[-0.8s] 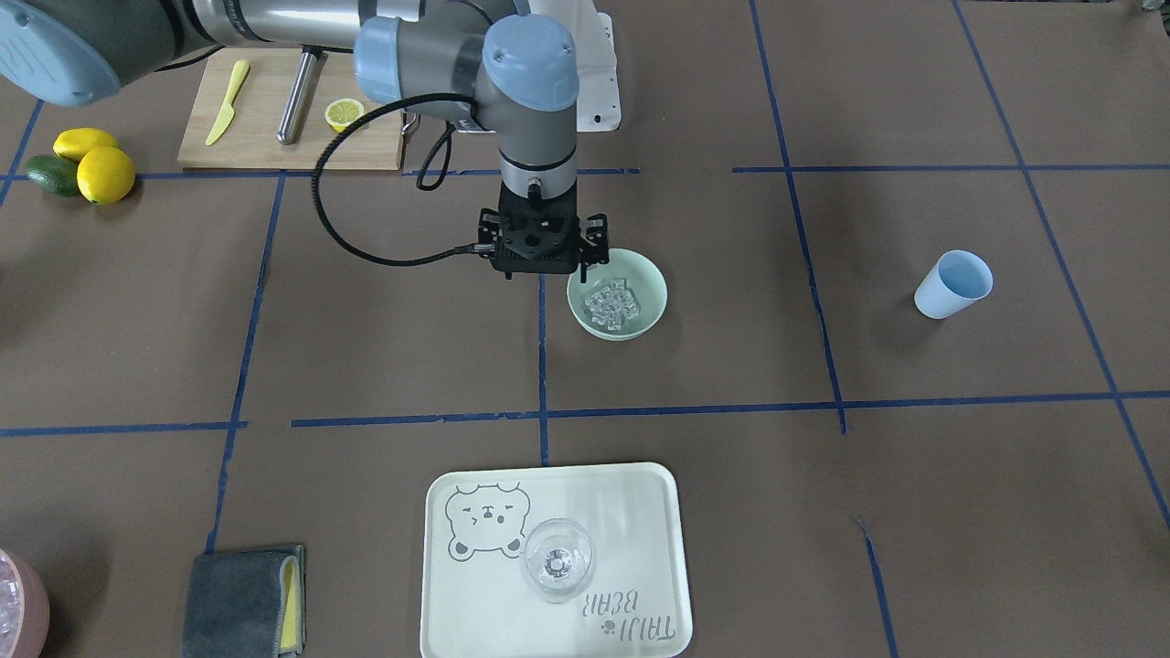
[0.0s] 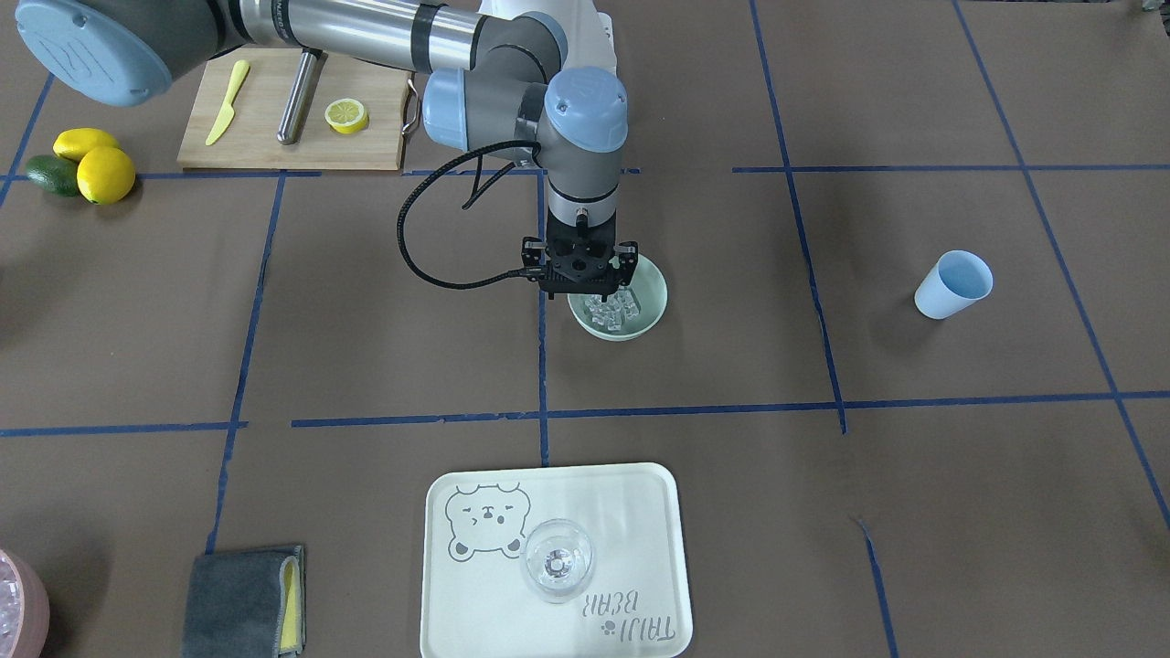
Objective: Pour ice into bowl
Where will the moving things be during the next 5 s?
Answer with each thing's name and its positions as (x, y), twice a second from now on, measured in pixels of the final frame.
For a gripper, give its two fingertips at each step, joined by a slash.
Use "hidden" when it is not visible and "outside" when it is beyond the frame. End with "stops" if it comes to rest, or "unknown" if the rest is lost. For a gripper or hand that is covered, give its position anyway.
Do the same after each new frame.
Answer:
green bowl with ice: (616, 294) (626, 296) (533, 292) (428, 288) (323, 284) (265, 285) (214, 287) (168, 289) stops
robot's right gripper: (606, 298)/(548, 295) (581, 299)/(575, 299) (566, 285)/(563, 285) (479, 266)/(476, 266) (291, 292)/(288, 292) (151, 293)/(148, 294) (119, 308)/(116, 309) (120, 307)/(88, 319) (68, 303)/outside outside outside

